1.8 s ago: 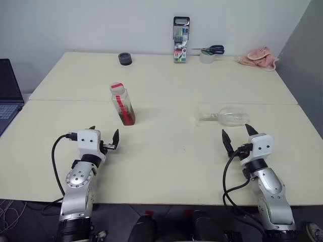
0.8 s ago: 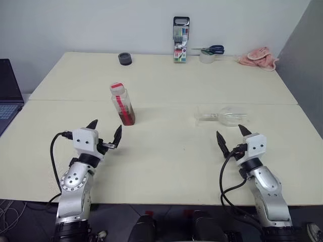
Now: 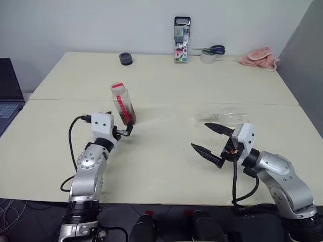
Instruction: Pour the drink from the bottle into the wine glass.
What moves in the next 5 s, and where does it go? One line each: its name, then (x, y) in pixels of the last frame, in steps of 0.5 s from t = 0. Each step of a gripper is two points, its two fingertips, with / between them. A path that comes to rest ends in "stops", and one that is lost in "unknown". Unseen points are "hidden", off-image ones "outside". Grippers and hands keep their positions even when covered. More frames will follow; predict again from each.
clear bottle with red drink: (124, 106) (124, 106) (140, 108) (156, 109) (162, 109) (147, 110) (143, 110) (140, 110) (140, 110) (138, 111) (167, 122)
white bottle cap with red stripe: (117, 88) (117, 88) (135, 90) (152, 92) (159, 92) (143, 92) (139, 93) (135, 93) (135, 93) (133, 95) (168, 103)
left gripper: (111, 111)/(132, 118) (116, 104)/(136, 109) (132, 103)/(151, 110) (148, 103)/(166, 110) (154, 102)/(171, 108) (139, 102)/(155, 107) (134, 103)/(152, 108) (128, 101)/(150, 105) (130, 95)/(152, 100) (130, 97)/(146, 101) (165, 107)/(177, 116)
right gripper: (191, 143)/(204, 124) (191, 151)/(201, 129) (191, 139)/(202, 118) (190, 128)/(203, 106) (189, 124)/(203, 103) (187, 129)/(202, 110) (183, 127)/(198, 108) (180, 125)/(195, 107) (179, 126)/(193, 107) (179, 126)/(193, 107) (180, 116)/(196, 98)

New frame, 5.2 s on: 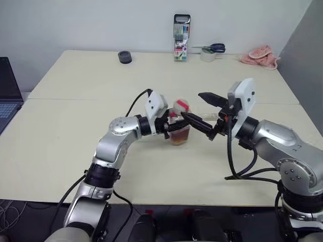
left gripper: (180, 110)/(190, 122) (186, 113)/(194, 127) (186, 113)/(195, 126) (185, 110)/(194, 124) (185, 108)/(193, 121) (184, 107)/(193, 121) (184, 108)/(192, 121) (184, 111)/(192, 124) (183, 110)/(191, 123) (183, 107)/(192, 119) (184, 106)/(193, 119)
right gripper: (181, 112)/(198, 94) (174, 112)/(190, 99) (174, 109)/(186, 99) (173, 107)/(188, 97) (172, 105)/(190, 94) (172, 102)/(191, 92) (172, 103)/(185, 94) (172, 112)/(179, 100) (182, 116)/(193, 97) (174, 108)/(194, 97) (173, 100)/(186, 94)

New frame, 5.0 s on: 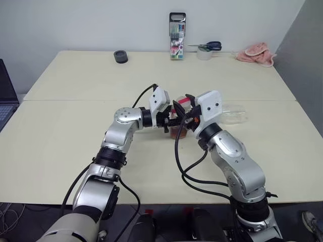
clear bottle with red drink: (180, 120) (180, 125) (175, 123) (176, 124) (176, 124) (175, 125) stops
white bottle cap with red stripe: (183, 103) (184, 107) (179, 105) (180, 104) (180, 103) (179, 106) (178, 107) stops
left gripper: (184, 106)/(193, 119) (184, 111)/(192, 124) (181, 108)/(188, 122) (181, 109)/(189, 123) (181, 109)/(189, 123) (180, 111)/(187, 125) stops
right gripper: (173, 100)/(186, 94) (176, 109)/(184, 97) (180, 113)/(191, 93) (171, 109)/(186, 90) (174, 110)/(189, 93) (177, 115)/(191, 96) (173, 115)/(187, 96) (169, 111)/(184, 92) (171, 110)/(186, 92) (175, 113)/(189, 95) (169, 116)/(183, 97)

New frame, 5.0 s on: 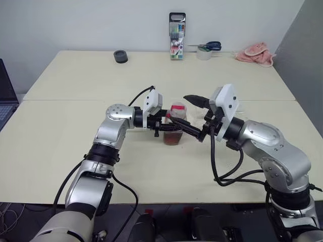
clear bottle with red drink: (175, 126) (179, 126) (181, 125) (180, 125) (171, 121) (154, 115) (122, 98) (99, 102) (91, 105) stops
white bottle cap with red stripe: (178, 109) (182, 108) (184, 107) (184, 107) (212, 117) (232, 138) (231, 147) (232, 148) (233, 148) hidden hidden
left gripper: (180, 112)/(187, 126) (184, 112)/(191, 126) (185, 111)/(193, 126) (185, 111)/(193, 126) (175, 108)/(184, 121) (156, 102)/(166, 113) (118, 84)/(132, 91) (91, 87)/(107, 92) (84, 97)/(106, 101) (85, 111)/(107, 116) (89, 136)/(111, 138)
right gripper: (169, 116)/(183, 97) (169, 120)/(184, 97) (172, 117)/(186, 97) (174, 110)/(182, 98) (203, 119)/(214, 111) (224, 139)/(236, 133) (225, 156)/(240, 143) (176, 131)/(189, 112) (162, 129)/(174, 108) (164, 137)/(175, 116) (176, 141)/(191, 124)

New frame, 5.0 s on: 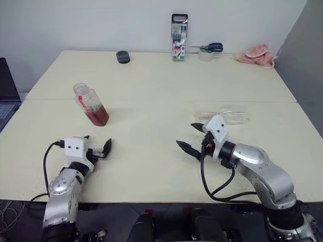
clear bottle with red drink: (91, 105) (88, 106) (83, 108) (82, 108) (82, 108) (82, 108) (82, 108) (82, 108) (82, 108) (83, 108) (87, 107)
clear wine glass: (221, 114) (221, 114) (217, 113) (212, 107) (207, 101) (195, 99) (171, 104) (165, 106) (163, 104) (165, 105) (167, 105)
left gripper: (89, 136)/(111, 138) (131, 123)/(142, 140) (143, 123)/(149, 144) (144, 126)/(150, 146) (145, 127)/(151, 147) (140, 125)/(149, 143) (128, 123)/(140, 138) (126, 118)/(139, 134) (129, 107)/(143, 125) (126, 109)/(139, 126) (103, 120)/(120, 130)
right gripper: (176, 141)/(191, 124) (196, 118)/(200, 120) (203, 105)/(206, 112) (202, 102)/(204, 107) (197, 102)/(200, 107) (187, 107)/(190, 108) (167, 113)/(172, 111) (162, 115)/(168, 113) (158, 117)/(169, 111) (155, 123)/(173, 110) (160, 142)/(173, 123)

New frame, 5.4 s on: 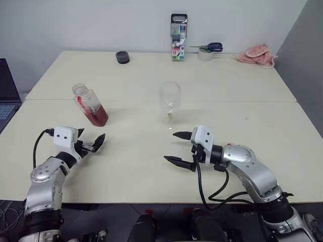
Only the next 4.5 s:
clear bottle with red drink: (91, 105) (91, 104) (91, 104) (90, 105) (90, 105) (90, 105) (90, 105) (117, 86) (135, 71) (140, 67)
left gripper: (84, 129)/(105, 134) (86, 119)/(107, 124) (85, 116)/(106, 121) (82, 114)/(103, 119) (80, 111)/(101, 117) (82, 106)/(103, 111) (84, 103)/(102, 108) (111, 86)/(127, 92) (131, 63)/(142, 75) (143, 58)/(146, 72)
right gripper: (164, 156)/(173, 134) (159, 154)/(168, 130) (157, 153)/(165, 129) (155, 152)/(163, 127) (152, 150)/(160, 124) (150, 142)/(159, 116) (148, 135)/(159, 110) (164, 122)/(179, 99) (170, 111)/(188, 92) (175, 109)/(192, 93)

